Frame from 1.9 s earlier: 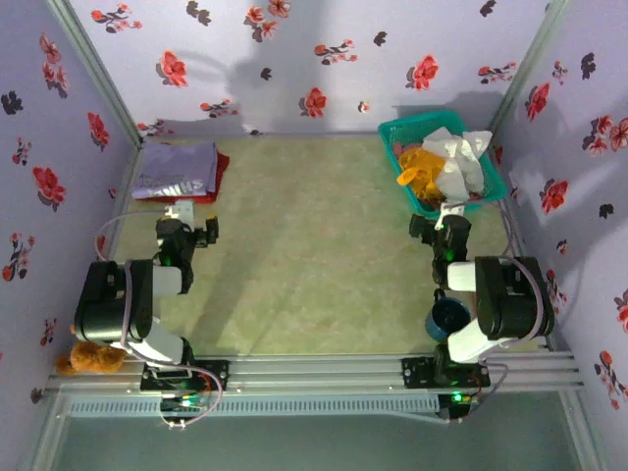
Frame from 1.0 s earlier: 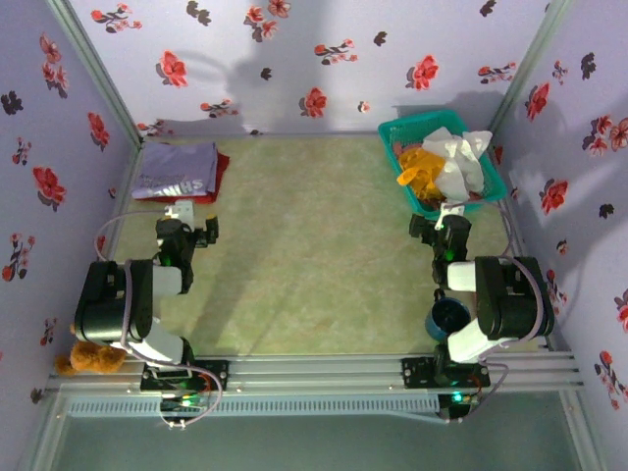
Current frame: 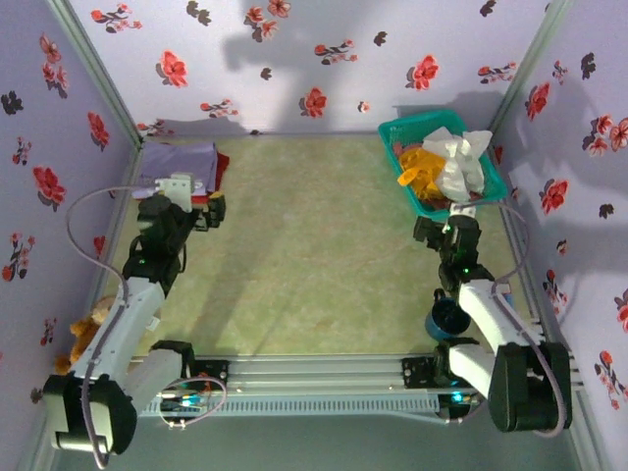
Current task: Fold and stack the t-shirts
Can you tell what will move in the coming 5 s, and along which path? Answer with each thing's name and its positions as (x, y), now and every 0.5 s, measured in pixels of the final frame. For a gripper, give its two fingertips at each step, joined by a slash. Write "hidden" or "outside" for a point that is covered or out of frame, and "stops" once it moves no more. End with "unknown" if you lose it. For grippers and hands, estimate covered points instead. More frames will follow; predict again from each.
orange t-shirt: (422, 174) (422, 174) (422, 174) (423, 174) (421, 162) (419, 151) (379, 200) (340, 249) (332, 259) stops
robot's left gripper: (179, 191)/(217, 194) (251, 191)/(285, 199) (302, 186)/(331, 194) (319, 185)/(347, 191) (299, 183)/(330, 186) (264, 195)/(297, 196) (213, 212)/(247, 207) (199, 252)/(234, 243) (234, 272)/(264, 268) (330, 287)/(359, 308) (379, 297)/(400, 320)
robot's right gripper: (427, 219)/(461, 227) (430, 181)/(465, 195) (416, 165)/(440, 177) (417, 166)/(421, 168) (420, 140)/(420, 140) (415, 82)/(416, 83) (347, 97)/(347, 97) (248, 192)/(265, 192) (299, 172)/(324, 172) (405, 202)/(431, 212) (446, 206)/(472, 221)

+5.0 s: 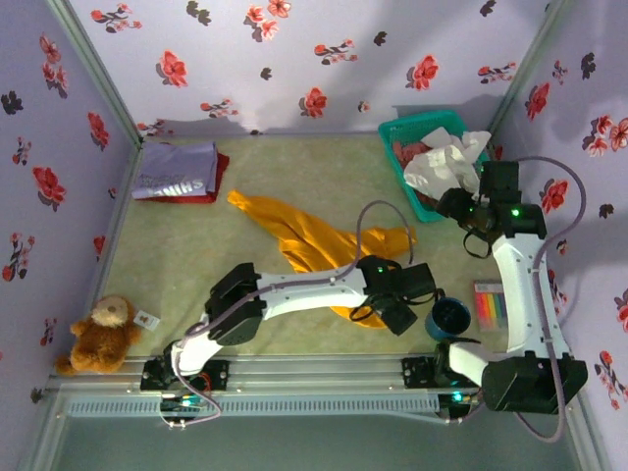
orange t-shirt: (334, 258) (334, 258) (334, 258) (329, 256) (313, 255) (289, 257) (285, 258) (285, 258) (285, 258) (285, 256) (282, 209)
robot's left gripper: (379, 297)/(400, 320) (376, 309)/(395, 330) (371, 311)/(387, 326) (378, 319)/(379, 319) (279, 241)/(279, 241) (186, 245)/(187, 245) (193, 249)/(193, 249) (196, 247)/(196, 247) (197, 246)/(197, 246) (198, 244)/(198, 244) (170, 183)/(171, 182)
robot's right gripper: (446, 206)/(472, 221) (447, 207)/(472, 222) (453, 210)/(477, 227) (451, 210)/(475, 226) (438, 210)/(461, 226) (381, 235)/(403, 245) (362, 214)/(377, 219) (351, 213)/(364, 215) (349, 219)/(359, 220) (351, 219)/(352, 219) (403, 144)/(403, 144)

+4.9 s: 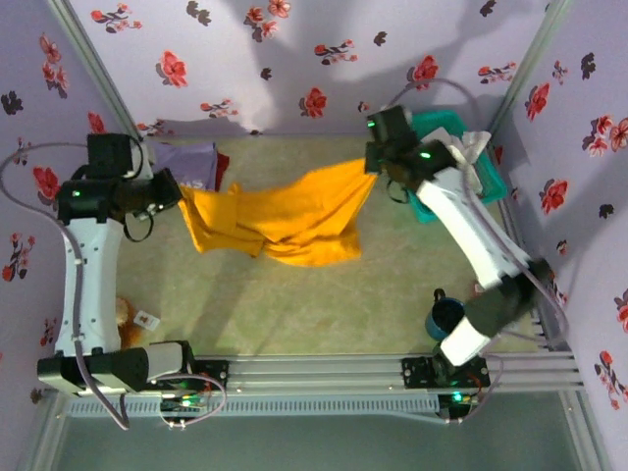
orange t-shirt: (282, 215) (285, 184) (300, 216) (301, 231) (300, 237) stops
robot's left gripper: (177, 194)/(177, 194) (142, 147)/(143, 146) (123, 165)/(123, 165) (168, 134)/(169, 134) (197, 163)/(211, 157) (181, 180)/(204, 171) (204, 279)/(204, 279) (213, 273)/(214, 272) (222, 288)/(223, 288) (198, 298)/(199, 298) (186, 285)/(186, 285)
robot's right gripper: (384, 156)/(384, 156) (455, 145)/(456, 145) (507, 166)/(508, 166) (457, 138)/(457, 138) (387, 161)/(404, 160) (398, 164)/(424, 165) (372, 261)/(391, 263) (370, 262)/(378, 264) (367, 264)/(374, 265) (373, 256)/(380, 258) (381, 256)/(389, 258)

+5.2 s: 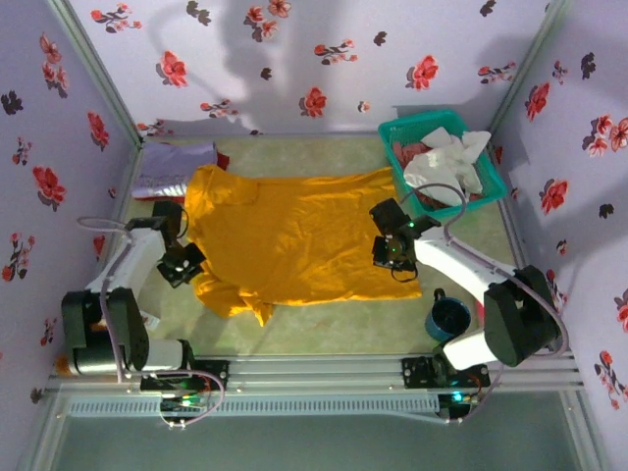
robot's left gripper: (198, 277)/(198, 276) (206, 293)/(206, 292) (187, 302)/(188, 302) (179, 293)/(189, 282) (182, 302)/(194, 290) (182, 310)/(193, 300) (192, 317)/(202, 306) (201, 320)/(204, 317) (189, 290)/(190, 290) (178, 298)/(178, 298) (191, 279)/(192, 278)
robot's right gripper: (383, 260)/(390, 262) (384, 270)/(388, 271) (392, 275)/(398, 277) (407, 291)/(418, 295) (409, 297)/(419, 300) (409, 292)/(409, 292) (408, 287)/(408, 287) (409, 282)/(409, 282) (415, 283)/(416, 283) (416, 295)/(417, 295) (413, 283)/(413, 283)

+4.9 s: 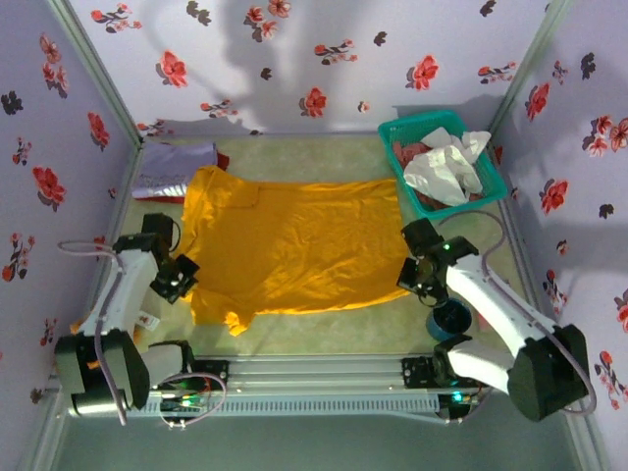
orange t-shirt: (289, 247) (289, 237) (289, 228) (289, 225) stops
robot's left gripper: (192, 288)/(192, 288) (197, 251)/(198, 251) (198, 233)/(199, 233) (196, 222)/(196, 222) (190, 216)/(191, 216) (181, 221)/(196, 209) (187, 263)/(201, 253) (192, 261)/(201, 255) (196, 260)/(198, 258) (194, 239)/(195, 239) (219, 205)/(222, 203)
robot's right gripper: (413, 288)/(413, 288) (408, 260)/(409, 261) (409, 247)/(410, 247) (409, 236)/(409, 236) (407, 232)/(407, 232) (389, 223)/(406, 227) (326, 235)/(343, 238) (282, 238)/(298, 241) (279, 235)/(295, 239) (284, 243)/(301, 247) (300, 238)/(317, 243)

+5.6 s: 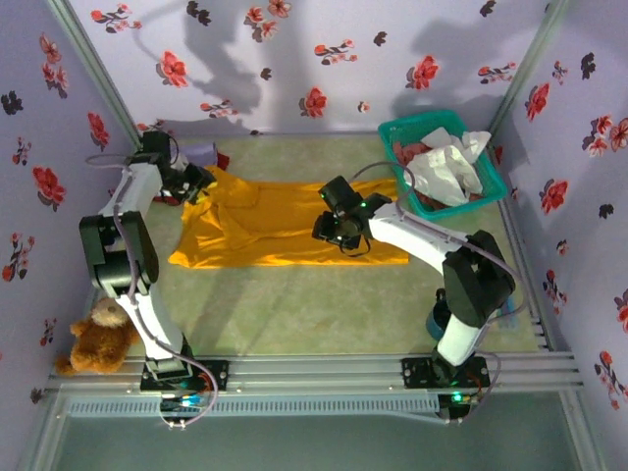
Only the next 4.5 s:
orange t-shirt: (289, 222) (289, 222) (289, 222) (289, 222) (289, 222) (289, 222) (289, 226) (286, 236) stops
robot's left gripper: (209, 195)/(216, 186) (225, 244)/(236, 234) (234, 242)/(234, 241) (248, 213)/(249, 213) (238, 199)/(249, 190) (224, 244)/(228, 242) (220, 256)/(223, 254) (207, 274)/(212, 270) (210, 270)/(211, 269) (215, 271)/(215, 271)
robot's right gripper: (320, 235)/(337, 241) (333, 240)/(349, 246) (336, 241)/(353, 247) (341, 241)/(357, 248) (346, 243)/(362, 250) (349, 250)/(365, 255) (353, 263)/(369, 268) (368, 274)/(385, 280) (361, 264)/(377, 268) (364, 273)/(380, 278)

